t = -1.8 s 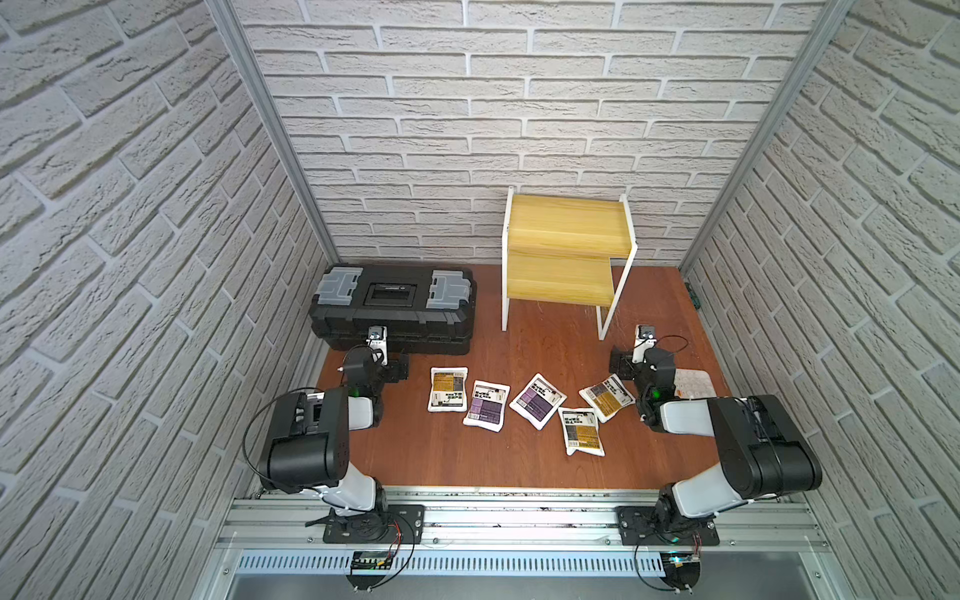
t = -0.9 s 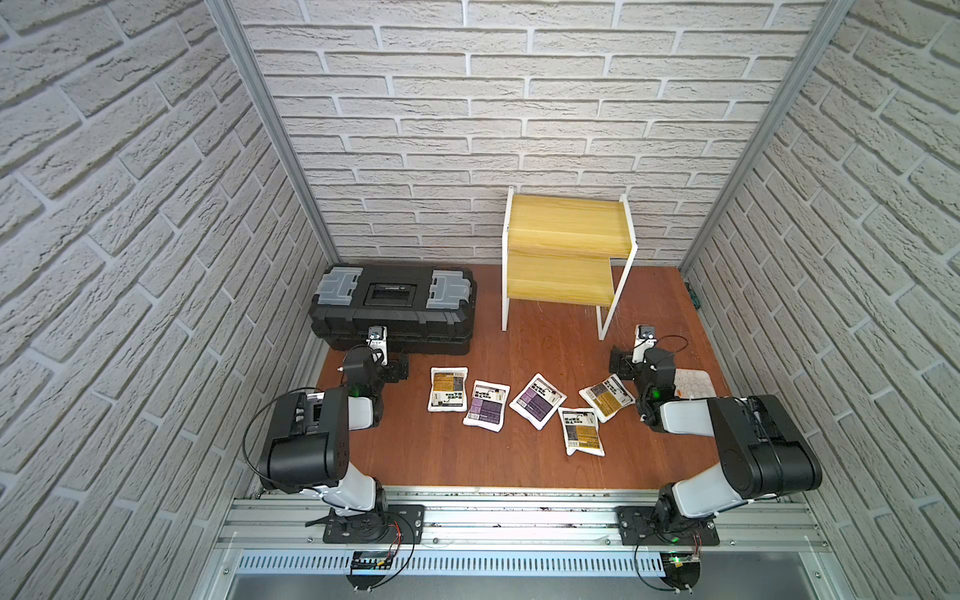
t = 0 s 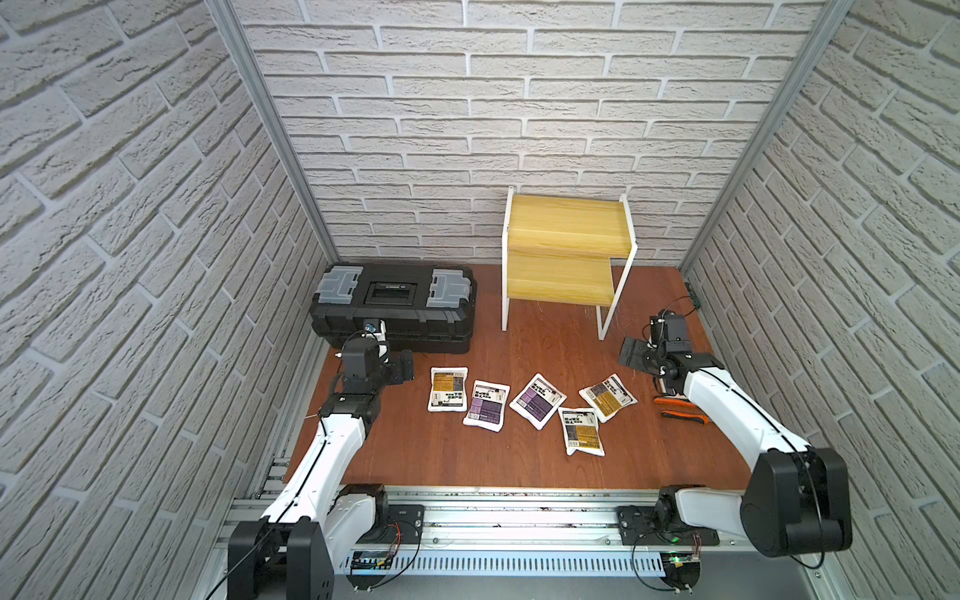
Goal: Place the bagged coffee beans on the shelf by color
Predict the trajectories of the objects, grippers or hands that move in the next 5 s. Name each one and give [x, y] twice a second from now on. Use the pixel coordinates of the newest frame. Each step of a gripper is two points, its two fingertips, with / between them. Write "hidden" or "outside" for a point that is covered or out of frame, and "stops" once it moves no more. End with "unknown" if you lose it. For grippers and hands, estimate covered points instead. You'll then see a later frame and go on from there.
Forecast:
black toolbox: [393, 307] [393, 307] [393, 307] [393, 307] [393, 307] [392, 303] [389, 293] [386, 283] stops
robot's left gripper: [370, 356]/[408, 353] [386, 356]/[424, 353] [402, 354]/[439, 353] [401, 356]/[438, 351] [387, 363]/[422, 353] [388, 343]/[419, 331] [381, 315]/[410, 303] [374, 322]/[404, 309] [423, 275]/[453, 269] [458, 257]/[485, 251] [472, 266]/[499, 260]
robot's right gripper: [624, 350]/[661, 361] [616, 359]/[651, 372] [601, 358]/[632, 372] [593, 360]/[623, 374] [594, 360]/[624, 374] [595, 361]/[626, 376] [596, 364]/[628, 378] [598, 349]/[629, 363] [598, 305]/[629, 318] [598, 296]/[628, 309] [650, 289]/[674, 315]

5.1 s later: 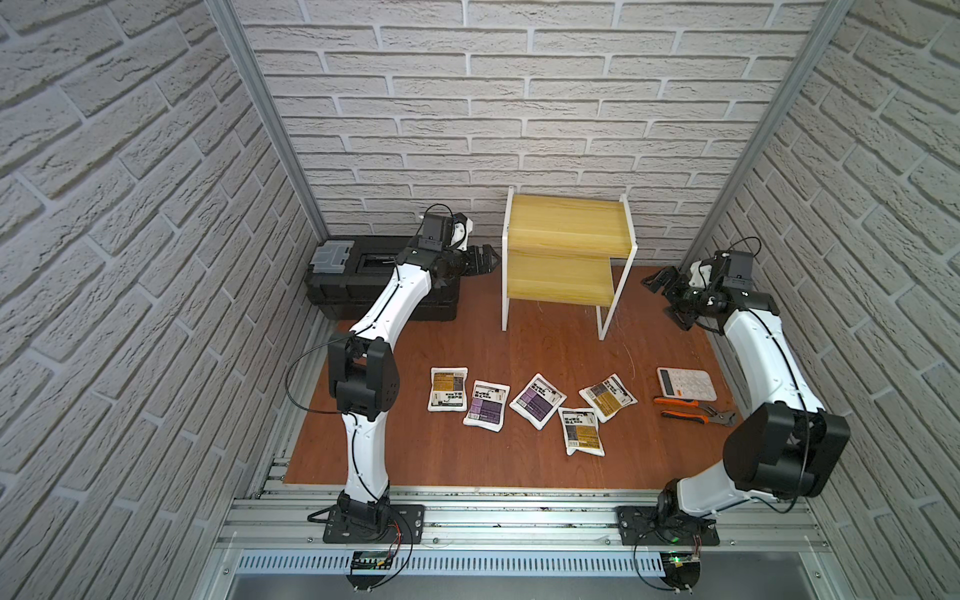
robot's left gripper: [473, 265]/[501, 260] [474, 265]/[502, 260] [466, 277]/[496, 272] [460, 273]/[491, 267] [460, 275]/[490, 269] [434, 247]/[463, 237] [461, 248]/[486, 237] [467, 262]/[494, 254] [469, 271]/[498, 265] [459, 280]/[493, 273] [430, 293]/[468, 287]
robot's right gripper: [644, 282]/[664, 309] [619, 279]/[637, 307] [613, 280]/[631, 307] [602, 283]/[622, 309] [597, 287]/[618, 312] [598, 289]/[619, 314] [598, 290]/[619, 315] [600, 291]/[621, 316] [611, 293]/[633, 318] [641, 288]/[659, 317] [641, 333]/[660, 365]

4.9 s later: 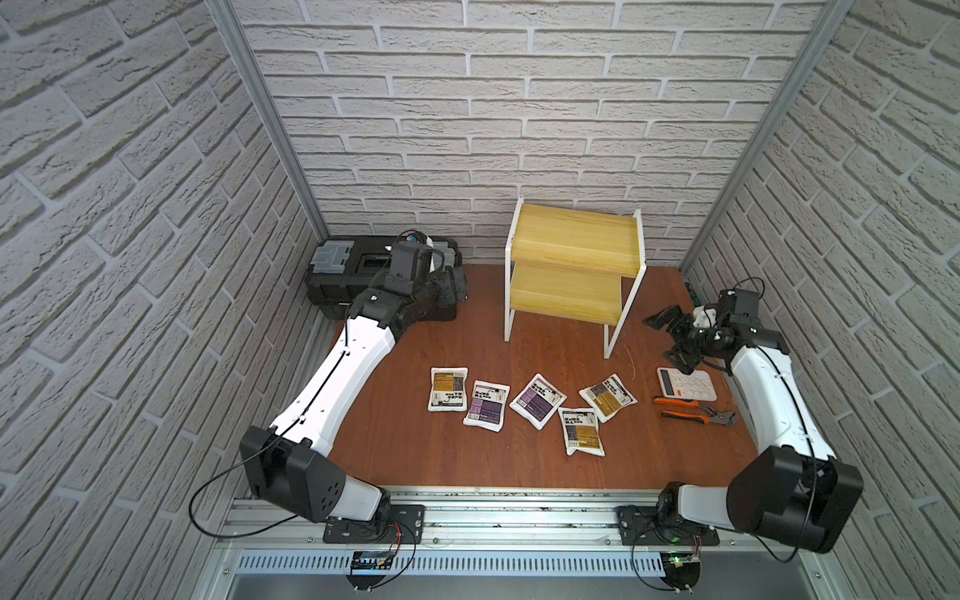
yellow coffee bag: [581, 430] [581, 430] [581, 430] [579, 429] [577, 427] [577, 425] [579, 424] [580, 403] [563, 335] [541, 234] [538, 225]
robot's left gripper: [429, 287]/[466, 280] [478, 361]/[516, 370] [519, 385]/[553, 402] [536, 393]/[569, 412] [534, 400]/[566, 419] [535, 400]/[566, 420] [531, 374]/[566, 389] [500, 332]/[538, 338] [464, 285]/[504, 282] [434, 240]/[472, 231] [438, 248]/[475, 239]
robot's right gripper: [645, 321]/[663, 352] [607, 411]/[629, 441] [592, 437]/[612, 465] [585, 428]/[602, 454] [581, 425]/[593, 446] [589, 436]/[589, 437] [594, 435]/[594, 435] [596, 410]/[597, 410] [579, 346]/[580, 347] [560, 228]/[560, 228] [552, 231]/[552, 231]

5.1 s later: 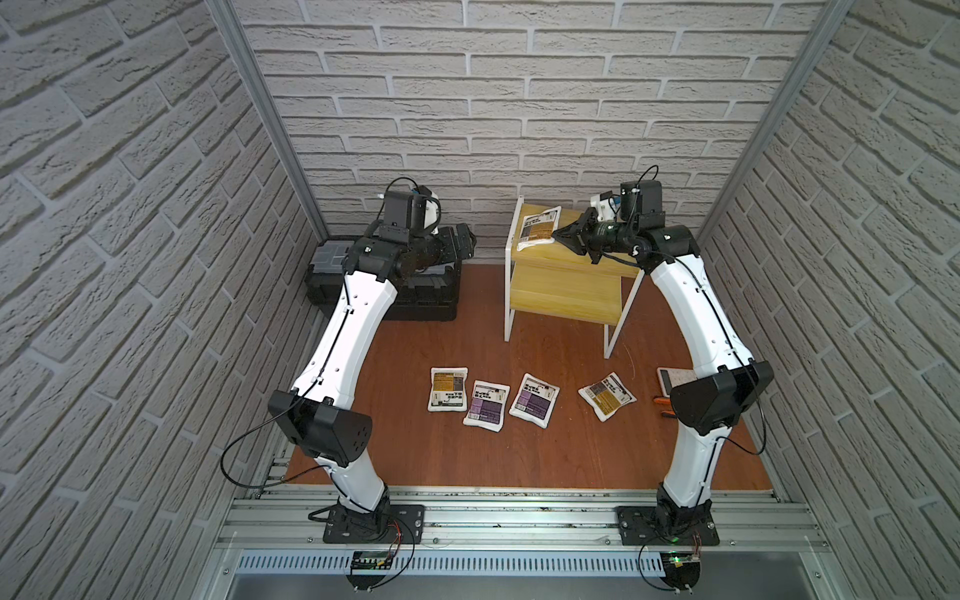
yellow coffee bag: [607, 397] [607, 397] [607, 397] [607, 397] [607, 397] [607, 397] [607, 397] [606, 397] [589, 391] [583, 390] [581, 390]
robot's left gripper: [439, 249]/[475, 240] [441, 250]/[476, 241] [442, 251]/[478, 242] [444, 251]/[479, 243] [457, 278]/[496, 279] [463, 344]/[502, 352] [474, 347]/[512, 353] [478, 346]/[515, 353] [480, 347]/[518, 354] [483, 354]/[519, 362] [502, 362]/[537, 375]
robot's right gripper: [553, 234]/[554, 235] [553, 241]/[553, 241] [548, 234]/[553, 243] [557, 220]/[570, 242] [584, 251]/[598, 271] [593, 388]/[618, 409] [612, 393]/[638, 417] [607, 380]/[632, 402] [587, 375]/[612, 392] [580, 380]/[605, 398] [587, 396]/[604, 421]

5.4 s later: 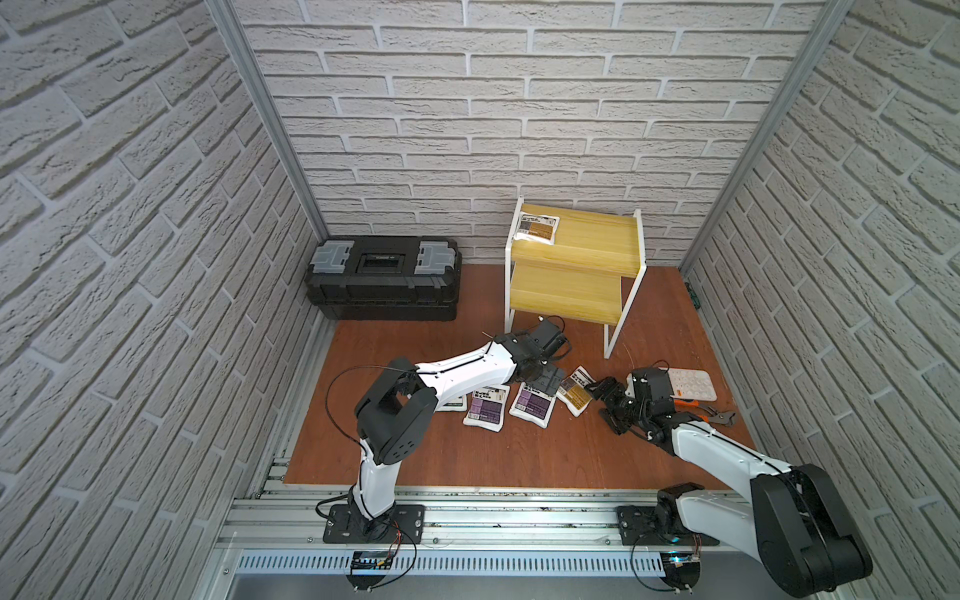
yellow coffee bag: [579, 390] [579, 390] [579, 390] [579, 390] [579, 391] [583, 402] [589, 410] [593, 396] [592, 367] [584, 298] [586, 252]
robot's left gripper: [522, 366]/[554, 383] [530, 371]/[561, 390] [529, 377]/[559, 396] [528, 380]/[559, 398] [528, 381]/[558, 398] [527, 380]/[559, 396] [536, 357]/[574, 372] [515, 335]/[557, 348] [461, 283]/[504, 285] [442, 259]/[482, 256] [445, 246]/[483, 243]
robot's right gripper: [585, 389]/[598, 412] [582, 386]/[595, 408] [579, 387]/[592, 409] [574, 386]/[585, 406] [580, 398]/[583, 404] [587, 413]/[587, 413] [598, 422]/[598, 423] [604, 411]/[604, 412] [607, 378]/[607, 379] [600, 307]/[600, 308] [598, 251]/[599, 252]

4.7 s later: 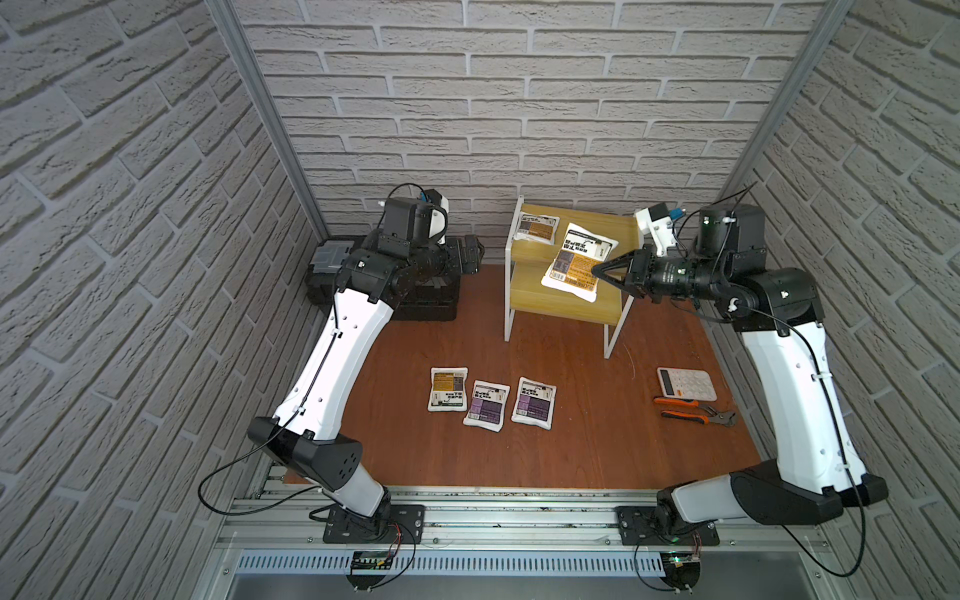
yellow coffee bag: [579, 262] [590, 245] [593, 238] [590, 234] [585, 234] stops
robot's left gripper: [444, 254]/[483, 250] [447, 245]/[486, 243] [450, 243]/[488, 242] [449, 244]/[487, 243] [450, 246]/[488, 245] [450, 247]/[488, 246] [451, 249]/[488, 248] [446, 258]/[484, 257] [403, 328]/[444, 321] [396, 377]/[434, 367] [395, 385]/[431, 375]
robot's right gripper: [595, 272]/[595, 272] [603, 249]/[603, 250] [606, 240]/[607, 240] [602, 242]/[602, 242] [596, 236]/[599, 239] [594, 237]/[595, 239] [592, 229]/[600, 238] [589, 215]/[605, 234] [575, 271]/[592, 283] [480, 383]/[504, 386] [454, 392]/[478, 393]

